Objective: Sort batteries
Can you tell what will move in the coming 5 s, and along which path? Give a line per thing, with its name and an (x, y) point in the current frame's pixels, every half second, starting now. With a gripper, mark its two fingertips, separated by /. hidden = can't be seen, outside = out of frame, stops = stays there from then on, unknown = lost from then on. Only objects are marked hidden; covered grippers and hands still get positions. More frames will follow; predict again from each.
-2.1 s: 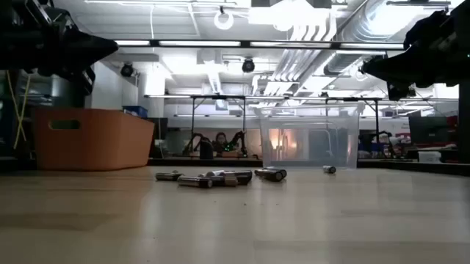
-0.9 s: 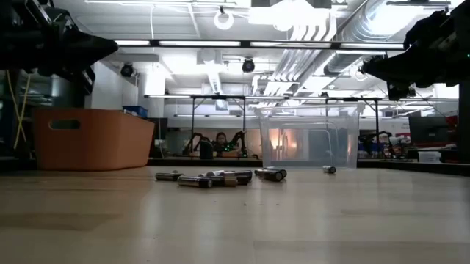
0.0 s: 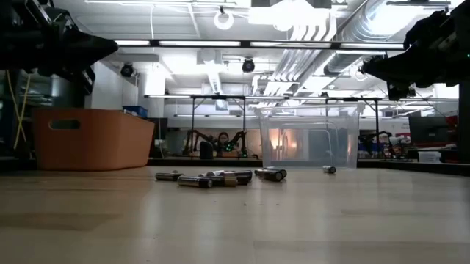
robot's left gripper: (117, 48)/(117, 48) (117, 48)/(117, 48) (117, 48)/(117, 48) (117, 48)/(117, 48) (117, 48)/(117, 48) (117, 48)/(117, 48) (117, 48)/(117, 48) (117, 48)/(117, 48) (117, 48)/(117, 48) (117, 47)/(117, 47) (120, 30)/(120, 30)

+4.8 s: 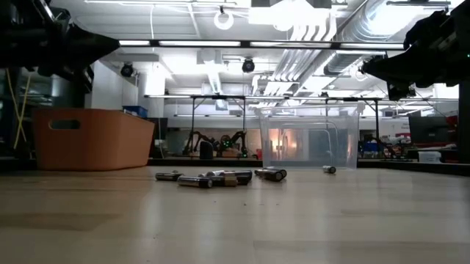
orange plastic basket: (94, 139) (94, 139) (94, 139) (94, 139) (94, 139) (97, 139) (124, 139) (166, 139) (170, 139) stops
robot's left gripper: (119, 45)/(119, 44) (134, 18)/(134, 18) (156, 99)/(155, 99) (175, 103)/(170, 112) (141, 81)/(142, 81) (135, 129)/(135, 129) (165, 140)/(165, 140) (191, 113)/(191, 113) (163, 118)/(163, 118) (184, 141)/(174, 146) (183, 164)/(169, 168)
robot's right gripper: (365, 71)/(365, 71) (364, 69)/(364, 69) (375, 1)/(375, 1) (327, 27)/(325, 32) (296, 34)/(296, 35) (281, 58)/(281, 58) (281, 57)/(281, 57) (281, 56)/(281, 56) (281, 49)/(281, 49) (282, 52)/(282, 52) (285, 59)/(285, 59)

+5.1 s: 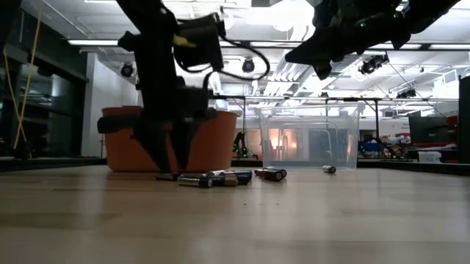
silver and black battery: (265, 172) (265, 172) (265, 172) (265, 172) (265, 172) (265, 172) (268, 159) (274, 126) (281, 93) (299, 94) (315, 133)
robot's left gripper: (181, 171)/(167, 175) (174, 170)/(172, 170) (186, 80)/(185, 81) (174, 107)/(174, 111) (188, 91)/(188, 89) (203, 49)/(204, 46) (197, 44)/(197, 41) (194, 44)/(194, 42) (174, 48)/(177, 52) (177, 95)/(181, 101) (192, 87)/(195, 91)
robot's right gripper: (285, 59)/(285, 59) (286, 60)/(286, 60) (286, 61)/(286, 61) (287, 63)/(287, 63) (289, 59)/(288, 64) (262, 131)/(265, 133) (278, 167)/(272, 160) (280, 182)/(277, 180) (279, 106)/(279, 106) (305, 87)/(306, 86) (303, 96)/(308, 97)

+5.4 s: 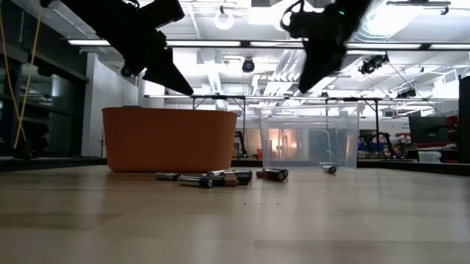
silver and black battery: (329, 169) (329, 169) (329, 169) (328, 169) (307, 122) (306, 148) (308, 164) (313, 164) stops
silver and black battery: (169, 177) (169, 177) (169, 177) (169, 177) (169, 177) (169, 177) (169, 177) (169, 177) (175, 176) (243, 87) (265, 78)
robot's left gripper: (189, 89)/(191, 92) (188, 91)/(190, 95) (188, 91)/(190, 95) (188, 91)/(190, 95) (188, 84)/(190, 88) (188, 84)/(190, 88) (199, 100)/(197, 104) (181, 141)/(178, 141) (175, 179)/(167, 184) (241, 92)/(241, 93) (255, 75)/(255, 75)
robot's right gripper: (299, 92)/(303, 95) (325, 147)/(336, 148) (323, 160)/(334, 161) (320, 175)/(328, 175) (294, 90)/(296, 91) (300, 97)/(306, 97) (287, 65)/(293, 69) (293, 40)/(296, 47) (294, 43)/(297, 50) (294, 43)/(297, 50) (289, 28)/(292, 36)

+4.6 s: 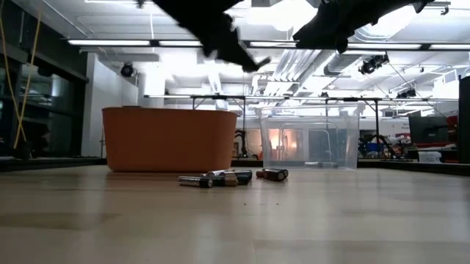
silver and black battery: (260, 65) (267, 81) (286, 134) (298, 164) stops
light grey battery: (216, 175) (216, 175) (216, 175) (216, 175) (216, 175) (213, 175) (196, 176) (162, 177) (137, 178) (125, 178) (116, 178)
slim silver and black battery: (208, 177) (208, 177) (208, 177) (208, 177) (208, 177) (196, 177) (131, 180) (56, 182) (8, 183) (4, 183) (4, 183)
robot's left gripper: (256, 68)/(256, 69) (256, 81)/(257, 81) (282, 102)/(284, 103) (257, 85)/(260, 85) (224, 121)/(226, 119) (220, 170)/(227, 169) (207, 180)/(213, 181) (127, 153)/(116, 155) (33, 181)/outside (41, 149)/(6, 151) (3, 175)/outside
robot's right gripper: (293, 39)/(295, 46) (288, 25)/(291, 33) (288, 21)/(290, 29) (288, 16)/(289, 25) (292, 41)/(290, 50) (281, 57)/(281, 64) (281, 56)/(281, 64) (281, 56)/(281, 64) (281, 57)/(281, 65) stops

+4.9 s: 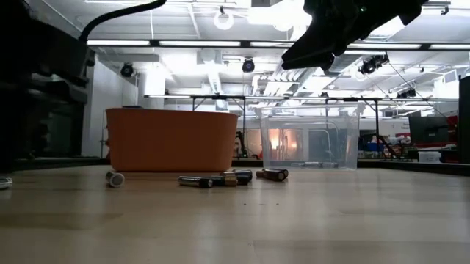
slim silver and black battery: (1, 183) (13, 184) (15, 183) (15, 183) (15, 183) (78, 143) (156, 92) (217, 89) (274, 97) (293, 137) (299, 166)
robot's left gripper: (2, 170)/outside (26, 175)/(9, 179) (43, 151)/(18, 154) (57, 150)/(15, 155) (47, 162)/(1, 166) (42, 185)/(13, 188) (141, 109)/(140, 110) (253, 65)/(253, 65) (284, 90)/(285, 90) (269, 88)/(272, 88) (237, 51)/(234, 44)
robot's right gripper: (282, 60)/(282, 67) (282, 60)/(282, 68) (282, 60)/(282, 68) (282, 60)/(282, 68) (283, 61)/(283, 69) (283, 61)/(283, 69) (283, 58)/(282, 65) outside/(301, 1) outside outside/(302, 3) (294, 71)/(294, 78)

